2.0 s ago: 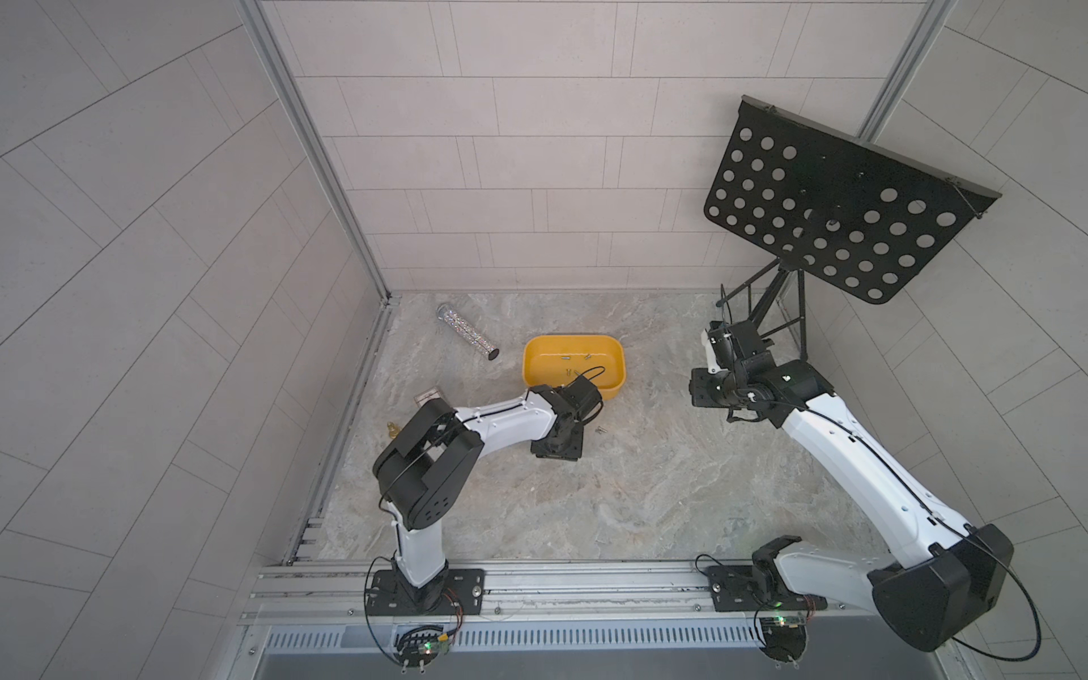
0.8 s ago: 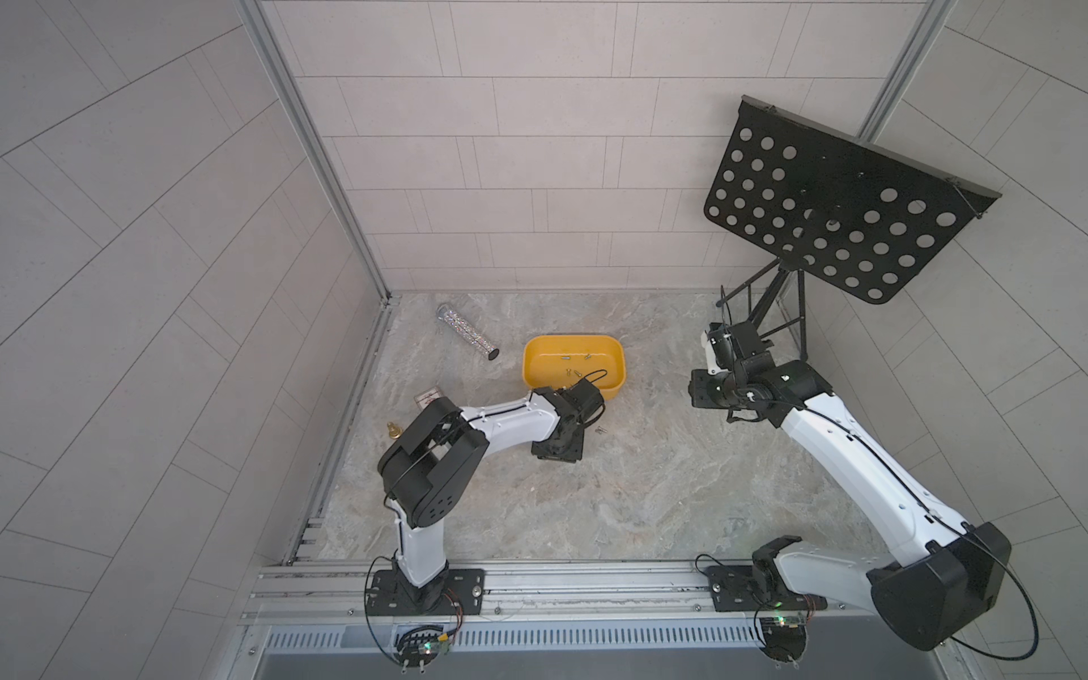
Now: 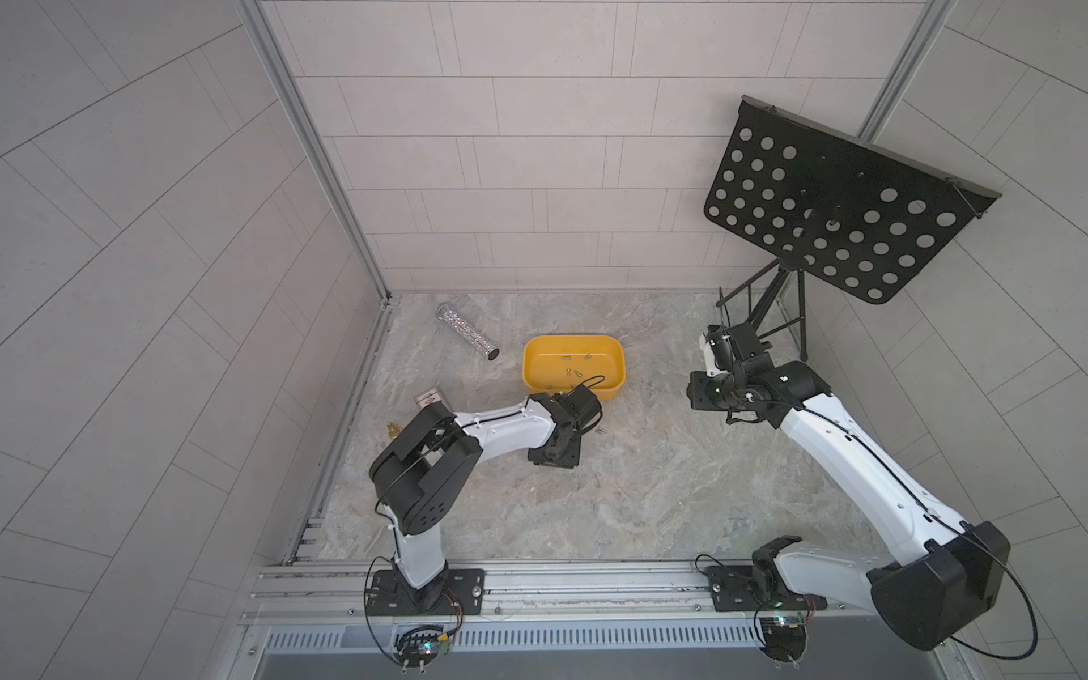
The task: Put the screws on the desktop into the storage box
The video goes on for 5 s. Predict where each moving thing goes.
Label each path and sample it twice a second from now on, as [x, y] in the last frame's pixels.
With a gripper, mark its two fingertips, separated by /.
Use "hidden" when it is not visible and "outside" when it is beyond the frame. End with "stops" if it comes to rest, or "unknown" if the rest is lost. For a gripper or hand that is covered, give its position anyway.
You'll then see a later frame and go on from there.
small silver screw: [568, 490] [568, 490] [568, 490] hidden hidden hidden hidden hidden hidden hidden [549, 376]
left gripper: [554, 459]/[559, 461] [551, 461]/[556, 462] [549, 469]/[558, 471] [553, 480]/[564, 482] [558, 486]/[567, 487] [564, 488]/[569, 489] [564, 460]/[569, 462] [563, 425]/[568, 427] [553, 369]/[558, 371] [545, 363]/[555, 365] [543, 357]/[553, 359]

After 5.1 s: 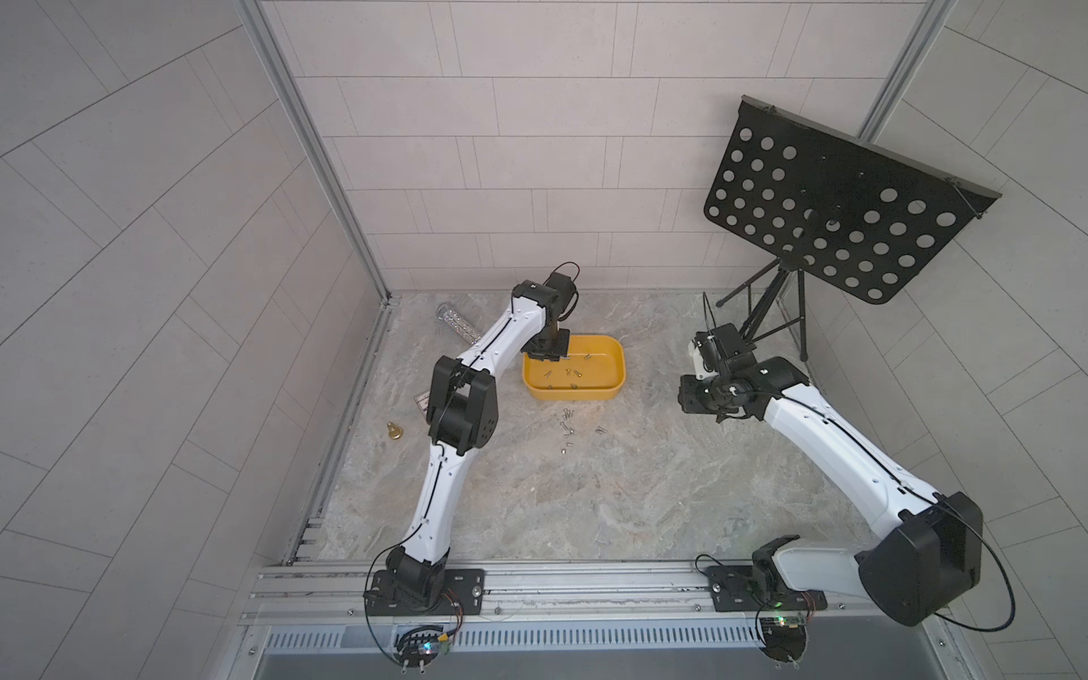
small silver screw: [598, 430] [598, 430] [598, 430] hidden hidden hidden hidden hidden hidden [600, 452] [600, 452]
left gripper: [542, 355]/[552, 357] [484, 364]/[495, 365] [442, 411]/[452, 410] [445, 423]/[456, 422] stops
right gripper: [688, 408]/[699, 408] [663, 420]/[673, 418] [631, 427]/[641, 425] [609, 433]/[619, 432] [597, 432]/[607, 430] [597, 433]/[607, 432] [597, 433]/[604, 432] [597, 433]/[602, 432] [601, 431]/[606, 429] [605, 418]/[610, 416] [607, 420]/[615, 417]

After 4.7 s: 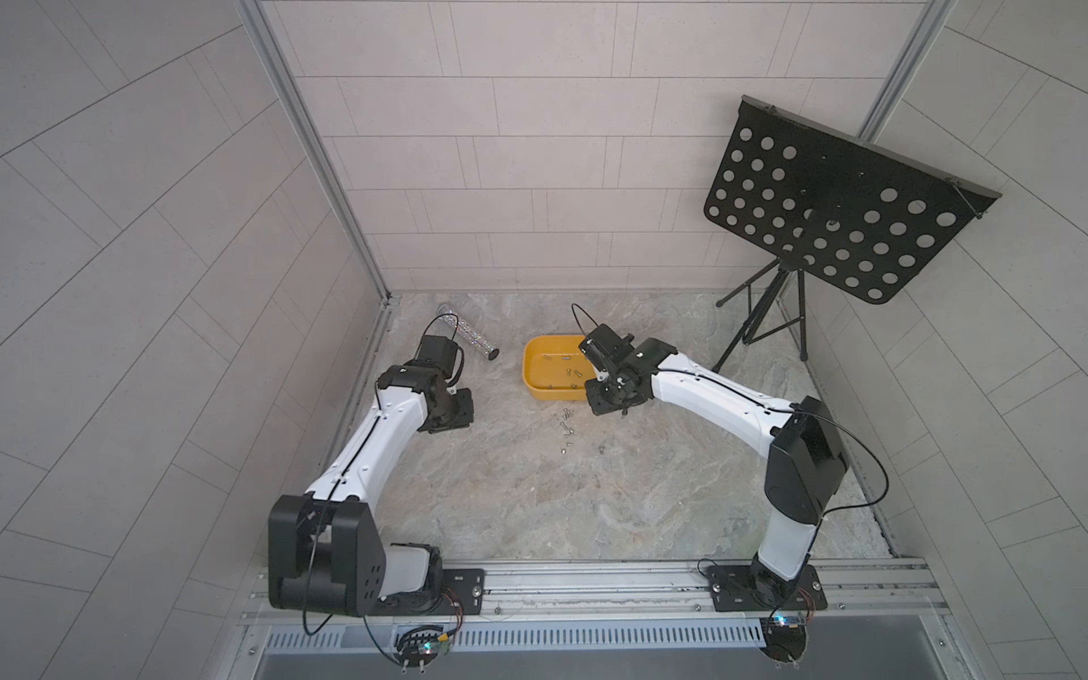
right gripper: [605, 408]/[610, 406] [608, 428]/[617, 425] [611, 449]/[621, 447] [610, 459]/[620, 457] [607, 461]/[617, 459] [603, 459]/[613, 457] [600, 454]/[610, 452] [599, 455]/[610, 454] [599, 457]/[608, 456] [601, 451]/[606, 449] [602, 414]/[607, 413]

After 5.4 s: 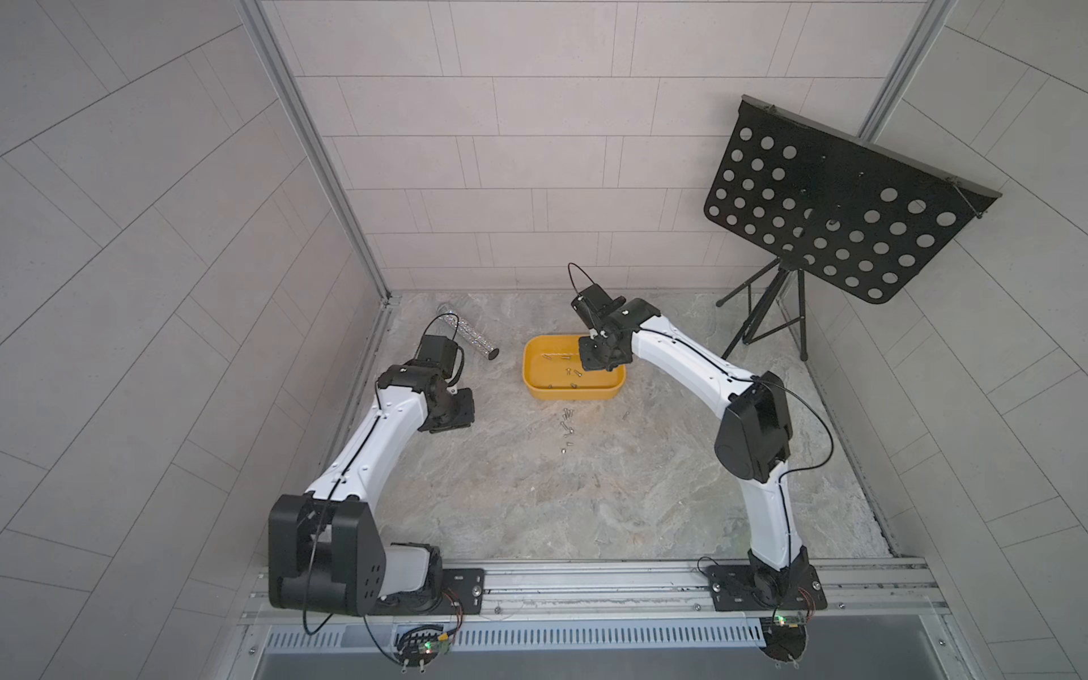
right gripper: [597, 365]/[602, 364] [595, 365]/[601, 364] [592, 365]/[600, 364] [600, 365]/[609, 364] [617, 378]/[627, 377] [637, 399]/[647, 400] [632, 410]/[642, 412] [625, 411]/[636, 413] stops

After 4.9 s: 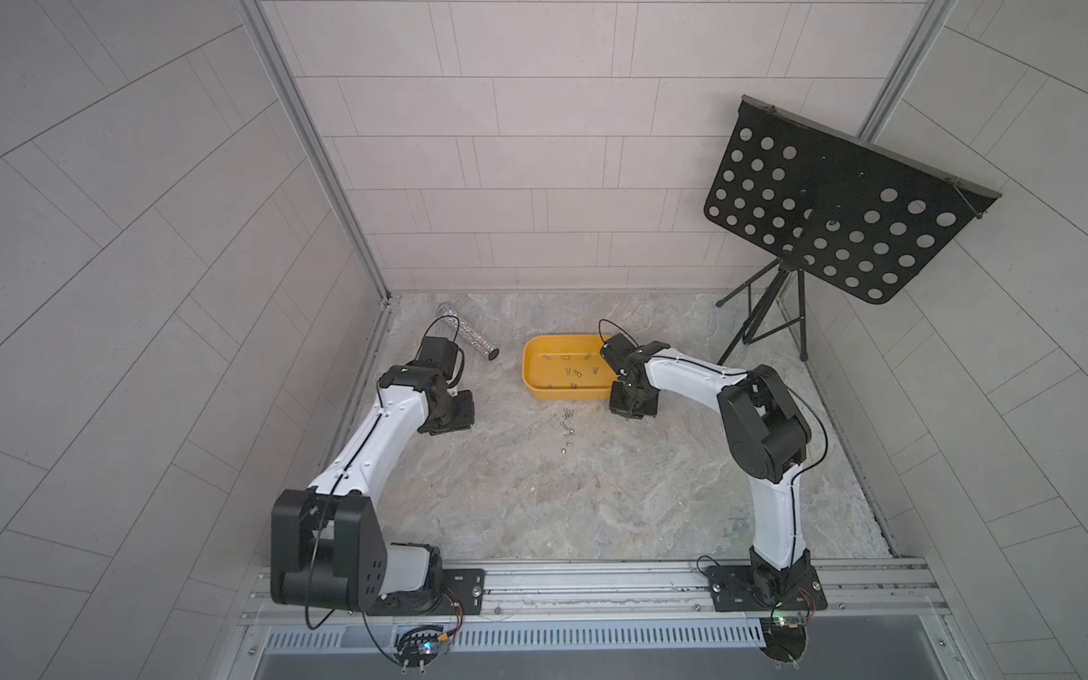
left gripper: [447, 425]/[457, 423] [447, 425]/[457, 423] [447, 425]/[457, 423] [447, 425]/[457, 423] [447, 425]/[457, 423] [447, 425]/[457, 423] [447, 424]/[457, 423] [454, 423]/[464, 422] [489, 432]/[499, 431] [523, 440]/[535, 441] [552, 449]/[564, 450]
right gripper: [626, 411]/[631, 413] [635, 410]/[640, 412] [638, 387]/[643, 389] [618, 361]/[623, 363] [596, 361]/[601, 363] [591, 370]/[598, 371] [592, 357]/[601, 359] [626, 333]/[637, 335] [656, 360]/[666, 362] [685, 387]/[696, 390] [709, 408]/[719, 411]

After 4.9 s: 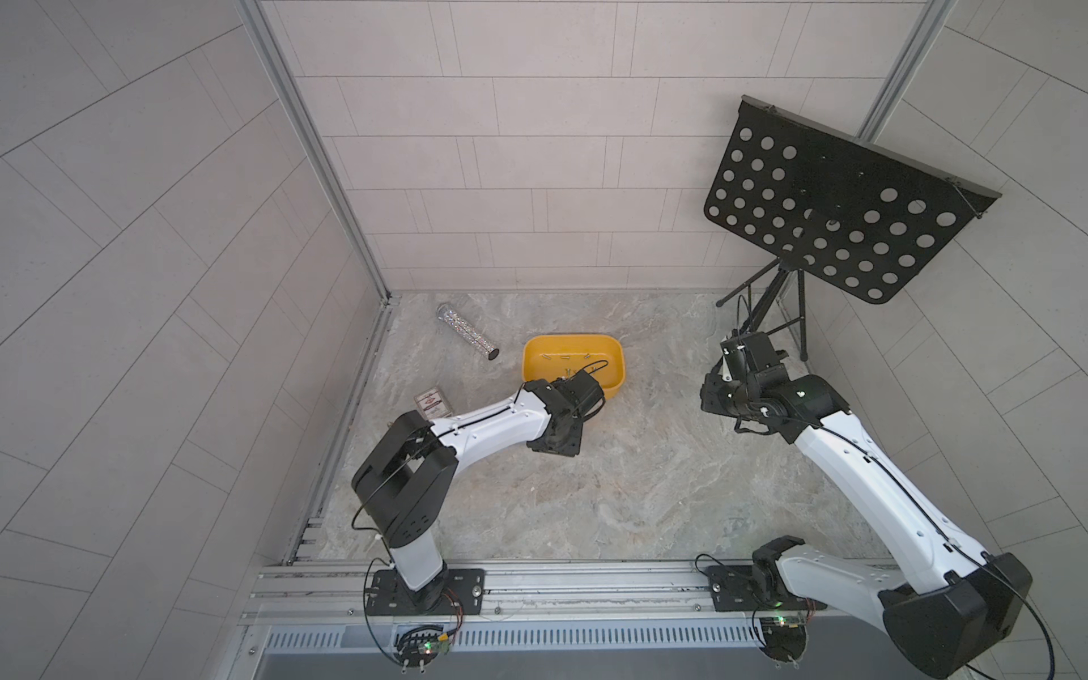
left gripper: [551, 447]/[563, 449] [555, 450]/[567, 452] [557, 449]/[568, 451] [559, 449]/[568, 450] [560, 449]/[567, 450] [561, 449]/[566, 450] [559, 440]/[564, 441] [558, 386]/[563, 388] [555, 371]/[560, 373] [553, 367]/[561, 368] [542, 376]/[553, 378]

